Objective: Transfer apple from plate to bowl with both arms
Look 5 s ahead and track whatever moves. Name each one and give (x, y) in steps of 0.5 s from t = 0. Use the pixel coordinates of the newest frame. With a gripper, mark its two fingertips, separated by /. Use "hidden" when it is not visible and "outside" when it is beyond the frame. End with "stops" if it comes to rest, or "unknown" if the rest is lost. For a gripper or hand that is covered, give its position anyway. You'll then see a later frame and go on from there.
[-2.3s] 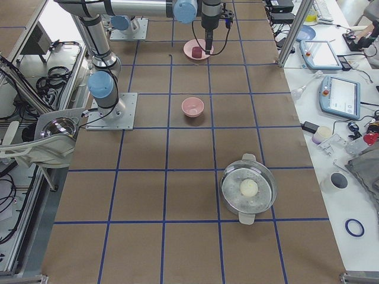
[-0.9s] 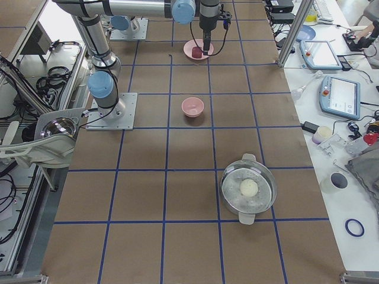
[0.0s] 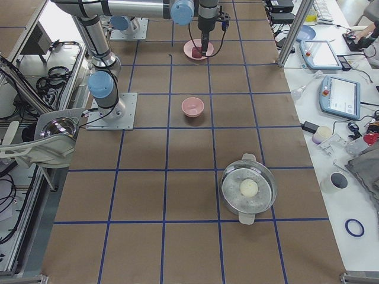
red apple: (197, 52) (197, 52) (197, 52) (197, 52) (201, 49) (204, 46) (207, 44) (210, 42) (208, 42) (204, 43) (201, 44)
left gripper: (204, 56)/(204, 49) (205, 59)/(203, 52) (206, 62)/(202, 55) (206, 67)/(201, 60) (202, 89)/(200, 82) (197, 111)/(198, 103) (193, 116)/(195, 110) (190, 116)/(193, 112) (191, 107)/(192, 103) (192, 95)/(193, 92) (193, 84)/(194, 81)
right gripper: outside outside outside outside outside (208, 49)/(207, 43) (210, 47)/(207, 42) (213, 45)/(208, 41) (212, 45)/(204, 42) (209, 45)/(200, 43) (207, 46)/(196, 45)

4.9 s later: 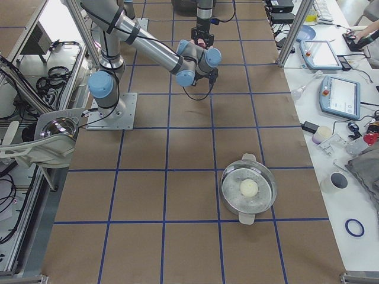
red apple: (201, 44) hidden hidden hidden (192, 67) (192, 69) stops
left gripper: (193, 85)/(194, 82) (193, 84)/(194, 80) (195, 83)/(196, 78) (202, 82)/(203, 75) (207, 79)/(207, 71) (206, 73)/(203, 64) (206, 66)/(198, 57) (206, 62)/(201, 54) (205, 60)/(206, 52) (205, 58)/(205, 51) (205, 57)/(205, 50)
right gripper: (207, 46)/(196, 45) (207, 47)/(196, 46) (205, 50)/(195, 49) (201, 57)/(192, 56) (197, 62)/(189, 61) outside outside outside outside outside outside

